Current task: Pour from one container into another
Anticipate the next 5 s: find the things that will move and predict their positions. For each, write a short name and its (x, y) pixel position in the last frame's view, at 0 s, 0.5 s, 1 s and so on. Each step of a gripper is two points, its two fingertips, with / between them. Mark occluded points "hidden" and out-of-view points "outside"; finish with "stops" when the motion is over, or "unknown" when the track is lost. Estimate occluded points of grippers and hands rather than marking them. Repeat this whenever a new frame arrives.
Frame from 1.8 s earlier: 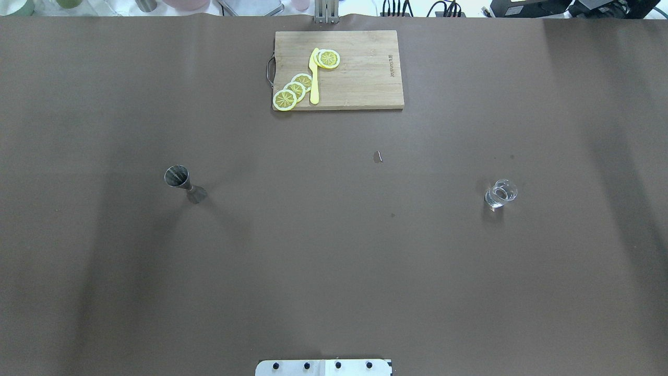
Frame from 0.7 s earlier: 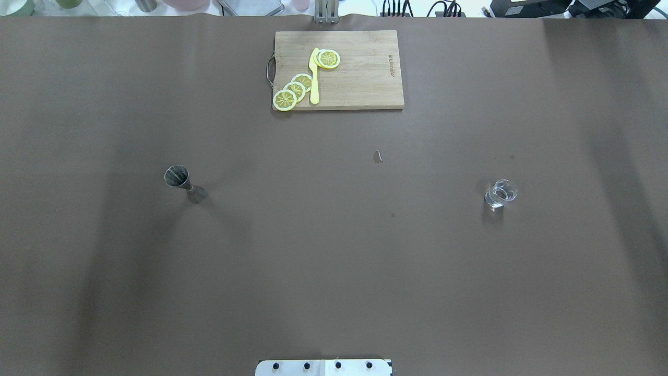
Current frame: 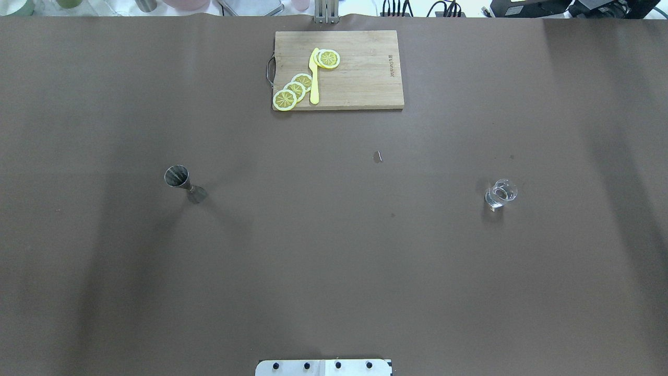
robot's left gripper: outside outside outside outside (9, 119)/(26, 157) (43, 132)/(58, 169) (67, 149)/(89, 183) (75, 165)/(104, 195) (86, 178)/(122, 204) (86, 197)/(129, 215) (91, 213)/(136, 228)
robot's right gripper: outside outside outside outside outside outside outside (642, 132)/outside (619, 137)/(643, 124) (601, 160)/(618, 139) (584, 189)/(593, 158)

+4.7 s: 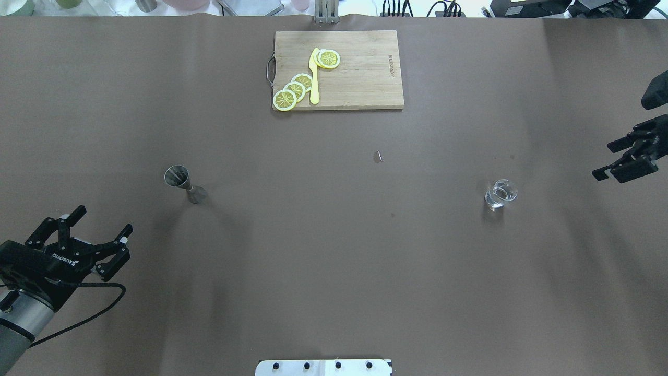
steel jigger: (185, 184) (185, 184) (185, 184) (185, 184) (185, 183) (184, 183) (185, 184) (185, 184) (185, 184) (182, 178) (198, 158)
robot's left gripper: (88, 207)/(131, 225) (90, 213)/(135, 225) (90, 215)/(136, 218) (114, 211)/(158, 212) (136, 193)/(179, 191) (152, 185)/(192, 183) (158, 178)/(197, 175) (166, 176)/(200, 173) (173, 175)/(201, 172) (185, 171)/(193, 170) (188, 151)/(197, 150)
robot's right gripper: (595, 175)/(609, 149) (579, 193)/(587, 159) (568, 209)/(573, 172) (564, 215)/(569, 179) (565, 218)/(568, 181) (557, 231)/(557, 193) (546, 216)/(545, 180) (527, 202)/(527, 167) (516, 206)/(514, 170) (514, 211)/(512, 175) (508, 207)/(506, 172)

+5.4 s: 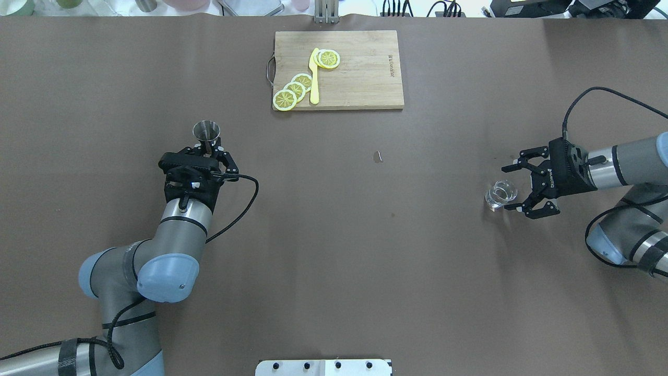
steel jigger: (212, 141) (233, 133) (252, 129) (274, 145) (301, 166) (314, 160) (321, 150) (330, 143) (334, 139) (333, 125) (334, 115)
small clear glass cup: (500, 194) (500, 194) (500, 192) (499, 191) (501, 185) (507, 167) (508, 144) (501, 123) (483, 109) (453, 87) (425, 75)
robot's left gripper: (209, 137)/(218, 138) (233, 128)/(242, 131) (252, 121)/(261, 124) (271, 140)/(280, 144) (303, 162)/(312, 166) (312, 157)/(321, 162) (314, 143)/(323, 147) (326, 138)/(335, 143) (329, 135)/(338, 139) (327, 115)/(336, 120) (330, 114)/(339, 119)
robot's right gripper: (505, 206)/(503, 171) (501, 203)/(498, 172) (498, 203)/(496, 177) (496, 200)/(494, 182) (497, 196)/(496, 177) (503, 178)/(503, 159) (504, 151)/(504, 131) (496, 135)/(496, 114) (474, 122)/(474, 100) (439, 98)/(439, 75) (418, 91)/(419, 68)

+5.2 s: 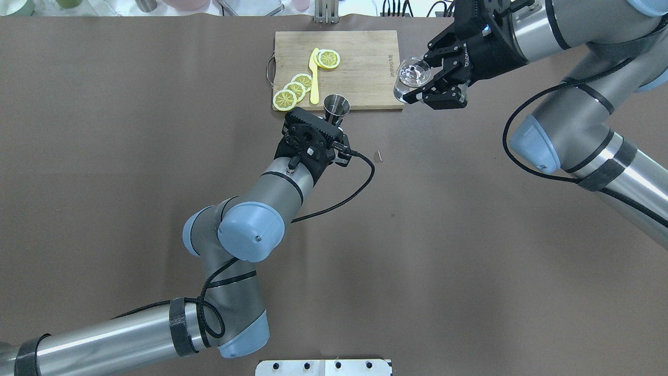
small clear glass cup: (413, 78) (395, 80) (383, 82) (379, 89) (376, 95) (374, 96) (373, 90) (373, 81) stops
robot's left gripper: (331, 114)/(340, 119) (335, 112)/(343, 117) (337, 112)/(345, 117) (338, 112)/(346, 116) (336, 111)/(345, 115) (339, 110)/(348, 114) stops
robot's right gripper: (406, 97)/(408, 74) (388, 99)/(391, 77) (378, 102)/(381, 79) (377, 107)/(378, 83) (375, 115)/(376, 91) (374, 116)/(375, 92) (373, 108)/(375, 85) (372, 97)/(373, 75) (369, 96)/(370, 74) (370, 98)/(371, 76) (373, 100)/(372, 78)

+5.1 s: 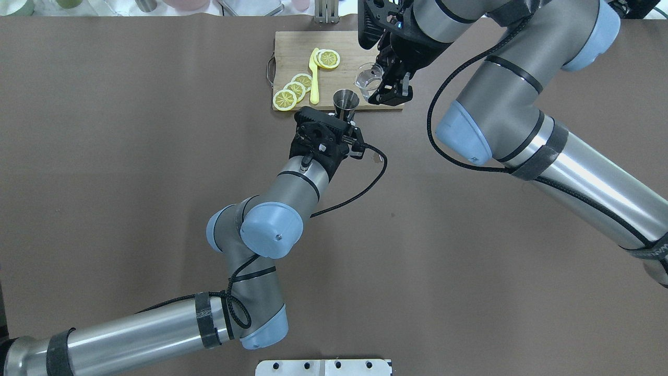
small clear glass cup: (372, 80) (370, 83) (368, 88) (368, 88) (368, 87) (366, 88) (362, 89) (362, 91) (364, 91) (369, 80) (373, 72)
robot's right gripper: (373, 101)/(372, 78) (374, 102)/(373, 79) (374, 105)/(372, 83) (375, 106)/(374, 84) (376, 105)/(375, 83) (376, 105)/(375, 83) (371, 107)/(371, 85) (371, 109)/(371, 87) (375, 108)/(375, 87) (379, 100)/(377, 78) (384, 91)/(382, 68)

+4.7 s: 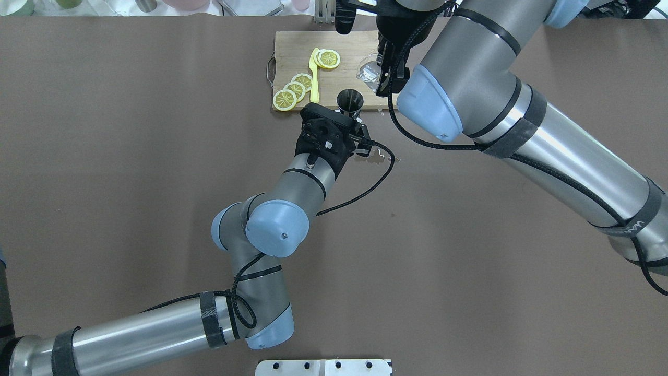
steel jigger: (349, 111) (349, 112) (349, 112) (349, 113) (349, 113) (349, 114) (350, 115) (333, 118) (307, 124) (251, 111) (177, 84)
small clear glass cup: (373, 73) (373, 71) (371, 79) (369, 88) (379, 89) (396, 85) (425, 77) (453, 83) (479, 97) (503, 123) (521, 144)
robot's left gripper: (350, 106)/(359, 109) (350, 106)/(359, 110) (350, 107)/(359, 111) (350, 107)/(359, 111) (350, 107)/(359, 111) (350, 107)/(359, 111) (351, 110)/(360, 114) (337, 114)/(346, 119) (312, 120)/(321, 125) (258, 110)/(267, 115) (178, 82)/(186, 86)
robot's right gripper: (382, 94)/(380, 71) (384, 91)/(382, 68) (376, 101)/(374, 78) (384, 107)/(380, 86) (390, 106)/(386, 84) (404, 105)/(400, 83) (430, 98)/(424, 76) (458, 100)/(452, 77) (479, 115)/(471, 91) (501, 139)/(492, 116) (520, 159)/(510, 137)

